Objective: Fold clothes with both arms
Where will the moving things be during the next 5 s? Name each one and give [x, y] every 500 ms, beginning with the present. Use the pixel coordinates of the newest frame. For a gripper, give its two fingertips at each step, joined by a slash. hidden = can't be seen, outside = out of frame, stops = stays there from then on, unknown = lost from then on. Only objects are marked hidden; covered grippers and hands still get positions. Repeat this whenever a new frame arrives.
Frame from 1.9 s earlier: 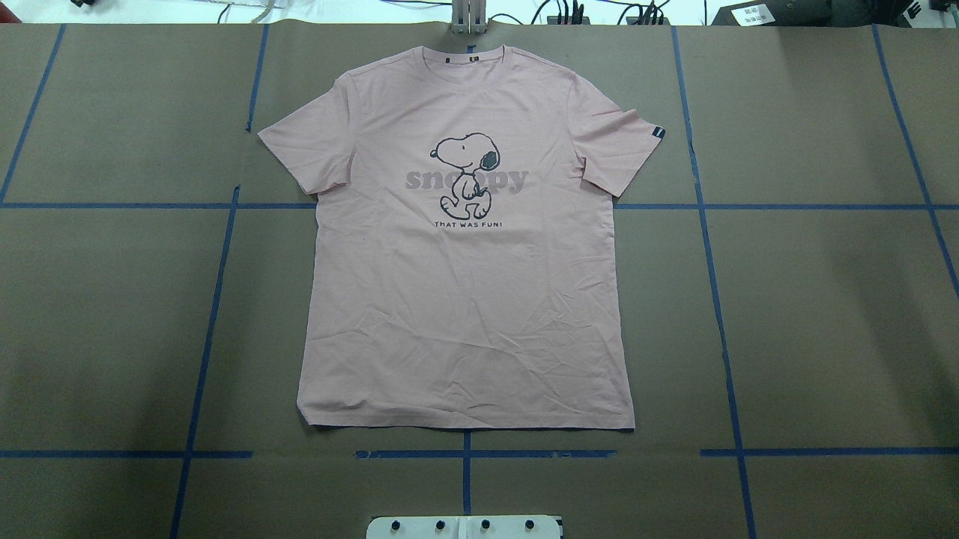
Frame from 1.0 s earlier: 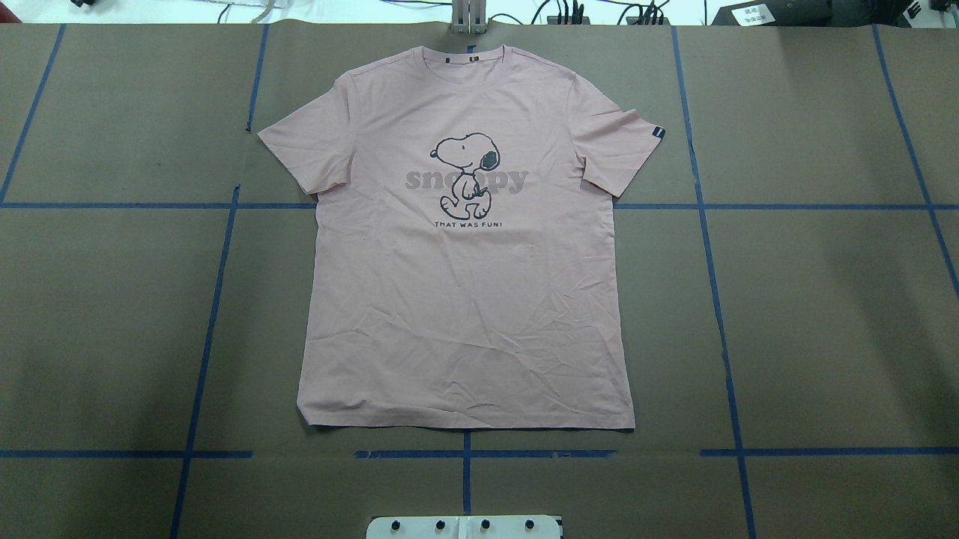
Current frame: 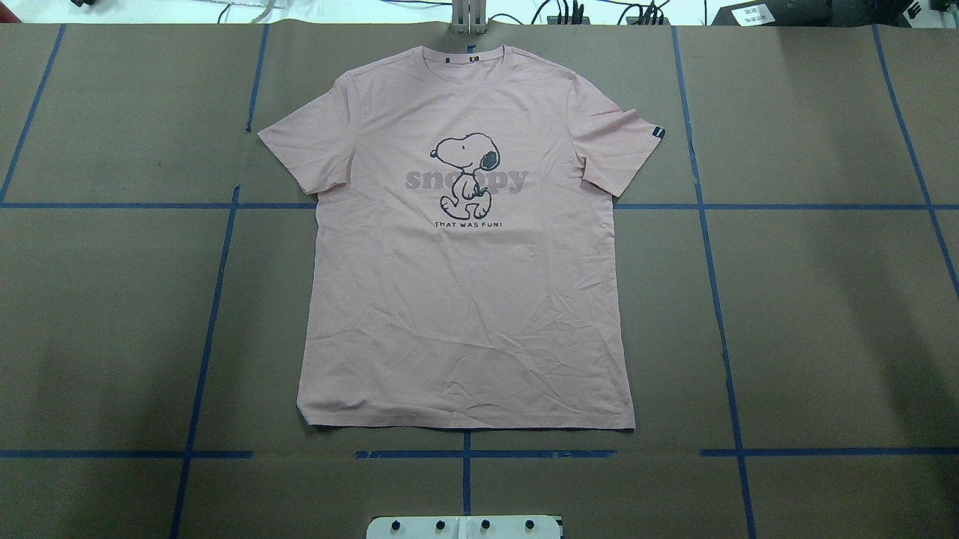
robot's right gripper: outside [828, 156]/[875, 154] [701, 131]/[734, 131] [660, 127]/[694, 130] [646, 127]/[678, 131] [643, 129]/[674, 135] [652, 134]/[664, 136] [642, 128]/[643, 128] [571, 140]/[572, 141] [559, 133]/[560, 133] [556, 123]/[557, 123]

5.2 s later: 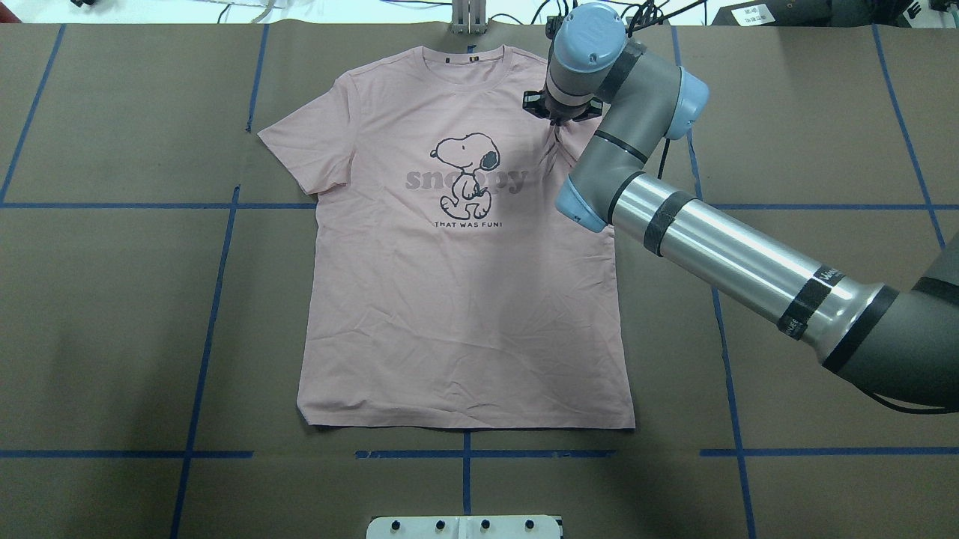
robot's left gripper: outside outside [92, 146]/[139, 143] [219, 154]/[262, 152] [235, 146]/[269, 145] [250, 137]/[277, 137] [269, 134]/[270, 134] [335, 127]/[335, 127] [372, 127]/[373, 127] [379, 120]/[380, 120] [375, 129]/[402, 124]
robot's right gripper: [555, 121]/[558, 121] [575, 98]/[616, 105] [688, 116]/[736, 130] [734, 141]/[782, 155] [737, 146]/[786, 159] [738, 148]/[787, 160] [737, 147]/[786, 160] [737, 147]/[786, 159] [738, 147]/[786, 159] [738, 148]/[786, 160] [695, 166]/[743, 183]

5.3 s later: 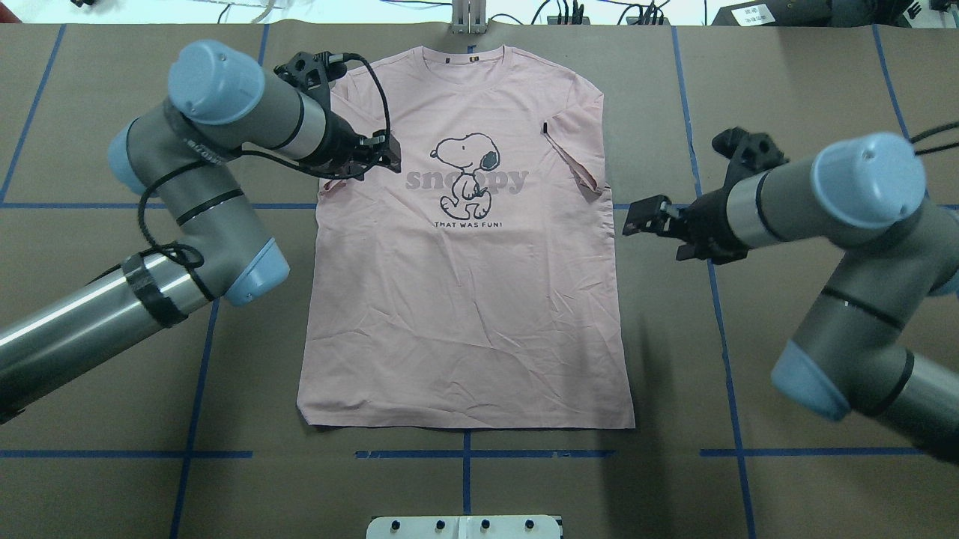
robot's left gripper: [364, 173]/[398, 166] [346, 210]/[381, 203] [341, 212]/[377, 205] [340, 213]/[377, 205] [336, 215]/[373, 208] [335, 216]/[373, 209] [335, 215]/[373, 208] [334, 221]/[372, 211] [313, 325]/[352, 309] [302, 404]/[340, 386] [294, 423]/[327, 408]
robot's right gripper: [628, 231]/[677, 253] [581, 355]/[633, 384] [584, 386]/[631, 417] [592, 390]/[638, 420] [595, 392]/[638, 421] [600, 398]/[641, 425] [608, 406]/[632, 421] [620, 419]/[620, 420] stops

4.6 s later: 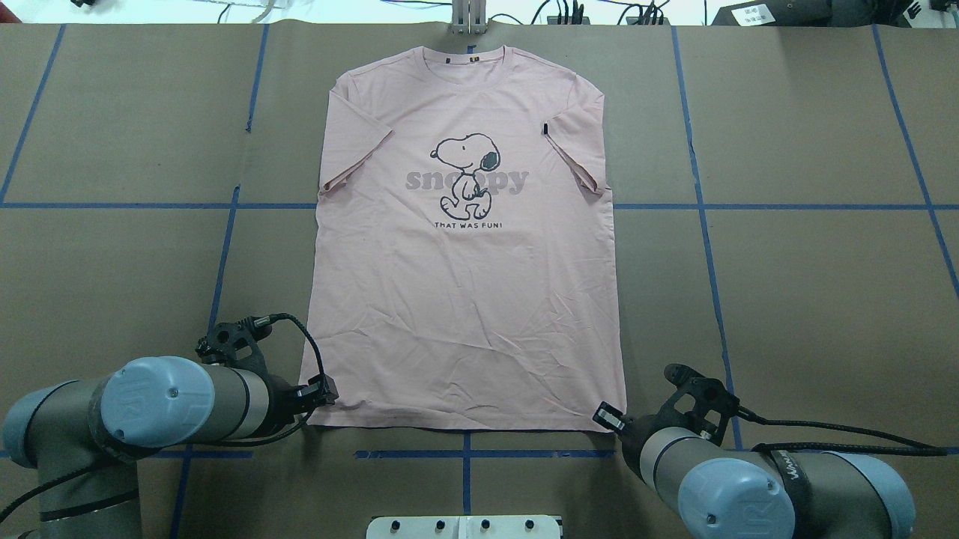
pink Snoopy T-shirt: [466, 244] [466, 244] [467, 249] [470, 258] [473, 269] [472, 231] [472, 199] [470, 194] [469, 189] stops
robot's left gripper: [296, 413]/[334, 396] [297, 422]/[325, 409] [317, 423]/[317, 423] [318, 474]/[318, 474] [317, 433]/[317, 432] [333, 270]/[333, 270] [314, 159]/[314, 159] [305, 105]/[306, 104] [319, 99]/[320, 99] [322, 104]/[324, 103] [319, 104]/[337, 97]
robot's right gripper: [618, 420]/[618, 420] [617, 419]/[617, 420] [616, 420]/[617, 420] [645, 451]/[646, 451] [657, 374]/[658, 375] [622, 240]/[623, 240] [624, 140]/[625, 140] [613, 102]/[614, 102] [608, 110]/[608, 110] [605, 117]/[608, 118] [591, 111]/[609, 120]

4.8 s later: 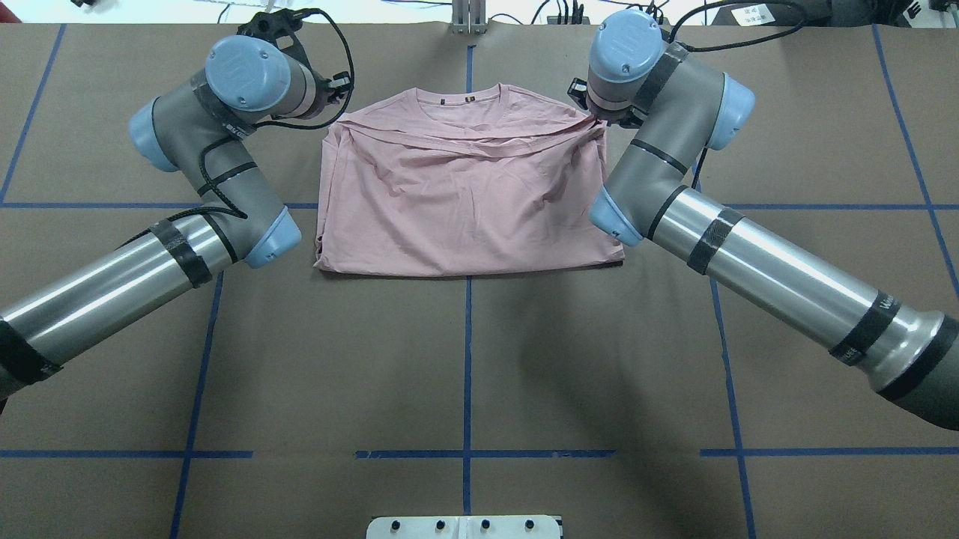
pink Snoopy T-shirt: [468, 186] [468, 186] [468, 186] [468, 186] [468, 187] [481, 211] [513, 270] [545, 339] [556, 367] stops
robot's left gripper: [323, 104]/[332, 100] [306, 110]/[326, 102] [294, 117]/[315, 109] [295, 118]/[316, 110] [295, 118]/[316, 110] [298, 116]/[319, 107] [309, 113]/[330, 103] [324, 171]/[345, 159] [351, 288]/[378, 273] [361, 329]/[389, 315] [360, 331]/[386, 319]
robot's right gripper: [600, 117]/[610, 121] [578, 119]/[608, 135] [587, 209]/[626, 232] [593, 229]/[630, 249] [604, 245]/[618, 253] [623, 282]/[624, 282] [632, 440]/[632, 440] [636, 521]/[653, 527] [633, 376]/[689, 408] [636, 338]/[690, 372] [635, 336]/[689, 370]

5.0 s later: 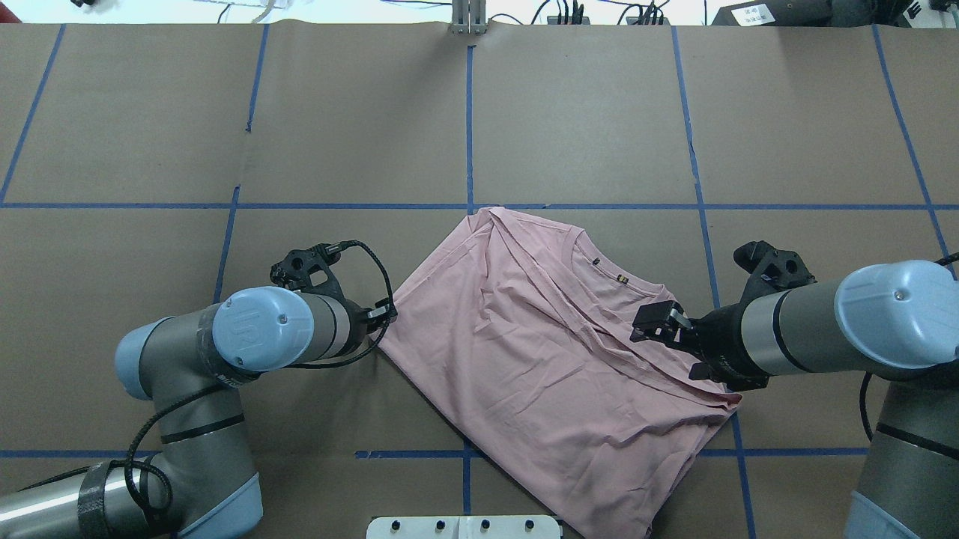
pink Snoopy T-shirt: [556, 367] [556, 367] [556, 367] [556, 367] [556, 367] [551, 362] [499, 329] [455, 273] [447, 263] [444, 259] [441, 255]
robot's left gripper: [361, 330]/[386, 319] [374, 324]/[374, 324] [364, 324]/[376, 319] [358, 328]/[386, 316] [367, 326]/[390, 316] [374, 309]/[375, 308] [343, 226]/[343, 226] [350, 117]/[351, 117] [348, 98]/[361, 96] [321, 121]/[346, 116] [319, 124]/[344, 119]
robot's right gripper: [635, 336]/[689, 370] [636, 335]/[690, 370] [636, 336]/[689, 370] [636, 336]/[690, 370] [637, 336]/[691, 370] [637, 336]/[690, 370] [639, 330]/[692, 364] [635, 313]/[687, 347] [592, 285]/[641, 318] [525, 290]/[571, 325] [508, 326]/[551, 357]

